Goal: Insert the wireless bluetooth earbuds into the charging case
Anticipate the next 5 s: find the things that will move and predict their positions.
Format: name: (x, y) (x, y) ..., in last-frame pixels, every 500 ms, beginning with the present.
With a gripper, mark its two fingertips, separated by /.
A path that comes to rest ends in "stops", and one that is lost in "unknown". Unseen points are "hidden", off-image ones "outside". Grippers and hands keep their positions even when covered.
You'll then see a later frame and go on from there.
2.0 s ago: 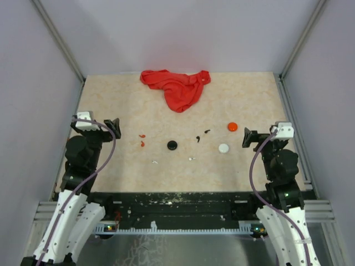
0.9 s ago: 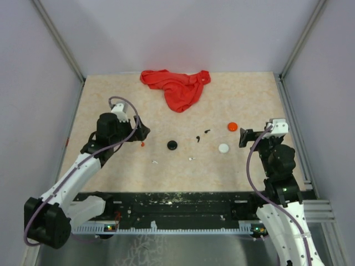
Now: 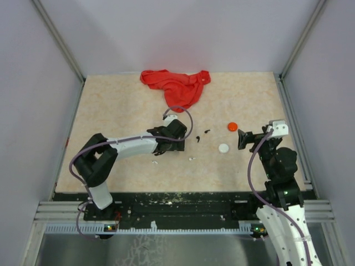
robot's left gripper: (162, 145)/(179, 146) (159, 146)/(176, 146) (157, 148)/(169, 147) (158, 148)/(167, 147) (161, 145)/(170, 146) (168, 130)/(176, 136) (173, 131)/(178, 140) (175, 130)/(179, 140) (175, 131)/(179, 141) (171, 129)/(178, 146) (165, 124)/(171, 141)
robot's right gripper: (239, 129)/(262, 126) (240, 129)/(263, 126) (239, 129)/(262, 126) (239, 129)/(262, 126) (236, 128)/(258, 125) (219, 125)/(237, 123) (196, 125)/(206, 124) (177, 131)/(185, 130) (176, 133)/(178, 132) (174, 128)/(176, 128) (179, 126)/(180, 124)

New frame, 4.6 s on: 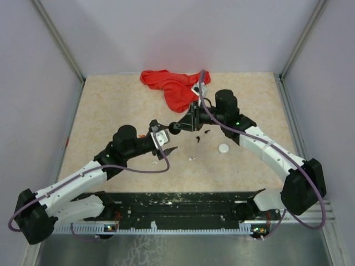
robot's left gripper: (170, 128)/(177, 146) (167, 126)/(171, 141) (173, 132)/(173, 139) (174, 132)/(174, 137) (172, 136)/(172, 136) stops
robot's right gripper: (175, 126)/(176, 124) (179, 127)/(180, 125) (177, 129)/(177, 127) (174, 131)/(174, 128) (174, 133)/(174, 128) (174, 135)/(175, 126) (175, 133)/(177, 123) (177, 129)/(180, 119) (178, 126)/(182, 116) (176, 129)/(179, 119) (174, 131)/(176, 124)

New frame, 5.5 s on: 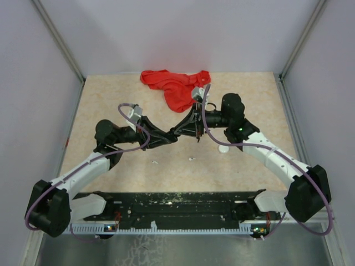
black round charging case: (172, 135) (173, 137) (174, 139) (175, 141) (175, 141) (172, 138) (167, 134) (164, 133) stops
robot's left gripper: (171, 138)/(171, 140) (172, 135)/(172, 143) (172, 139)/(171, 146) (172, 139)/(171, 147) (171, 141)/(171, 146) (170, 140)/(170, 143) (163, 137)/(164, 139) stops
robot's right gripper: (174, 131)/(174, 129) (176, 129)/(177, 126) (176, 135)/(177, 132) (175, 136)/(176, 133) (175, 136)/(175, 133) (174, 138)/(176, 132) (184, 128)/(190, 120) (192, 133)/(198, 130) (193, 134)/(197, 132) (196, 139)/(200, 137) (195, 139)/(200, 138)

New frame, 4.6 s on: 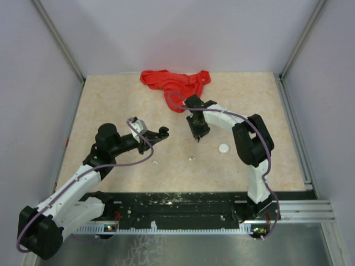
black earbud: (198, 139) (197, 140) (195, 141) (194, 141) (194, 141) (194, 141) (194, 142) (193, 142) (192, 143) (192, 144) hidden
robot's right gripper: (196, 138)/(200, 137) (195, 140)/(199, 138) (191, 141)/(195, 140) (192, 140)/(196, 137) (192, 142)/(195, 139) (193, 142)/(195, 140) (194, 141)/(196, 140) (190, 142)/(194, 141) (192, 143)/(196, 141) (191, 143)/(193, 142) (190, 144)/(192, 143)

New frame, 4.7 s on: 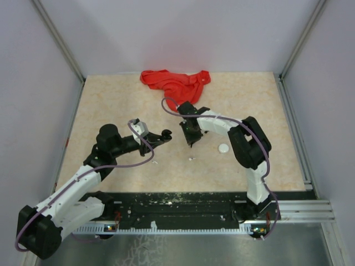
black round charging case: (166, 135) (166, 127) (166, 119) (166, 113) (167, 113) (168, 114) (168, 115) (169, 114) (168, 116) stops
robot's left gripper: (163, 138)/(164, 141) (163, 138)/(164, 141) (163, 129)/(165, 131) (164, 117)/(166, 119) (169, 117)/(171, 120) stops
robot's right gripper: (189, 144)/(192, 143) (191, 141)/(193, 141) (186, 117)/(189, 116) (178, 107)/(180, 106) (174, 109)/(176, 108) (172, 109)/(174, 107) (172, 110)/(175, 109) (173, 108)/(176, 107) (172, 109)/(175, 107) (172, 111)/(174, 109) (171, 113)/(173, 112)

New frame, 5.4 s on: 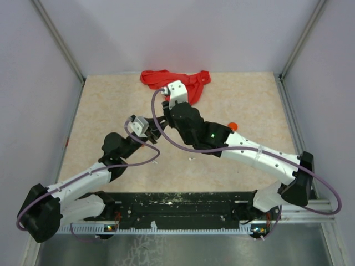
black round charging case: (166, 118) (167, 115) (162, 120) (155, 122) stops
black earbud: hidden (200, 168) (206, 177) (206, 177) hidden hidden (202, 171) (202, 171) (202, 171) (201, 171) (198, 163)
robot's left gripper: (168, 118)/(170, 120) (166, 118)/(169, 120) (160, 124)/(162, 126) (152, 127)/(155, 129) stops
robot's right gripper: (168, 109)/(175, 106) (173, 109)/(182, 105) (194, 138)/(202, 135) (200, 167)/(207, 163) (206, 185)/(211, 183) (202, 180)/(205, 179) (191, 163)/(195, 162) (199, 167)/(203, 166) (198, 168)/(203, 167) (199, 170)/(202, 169) (198, 165)/(200, 165)

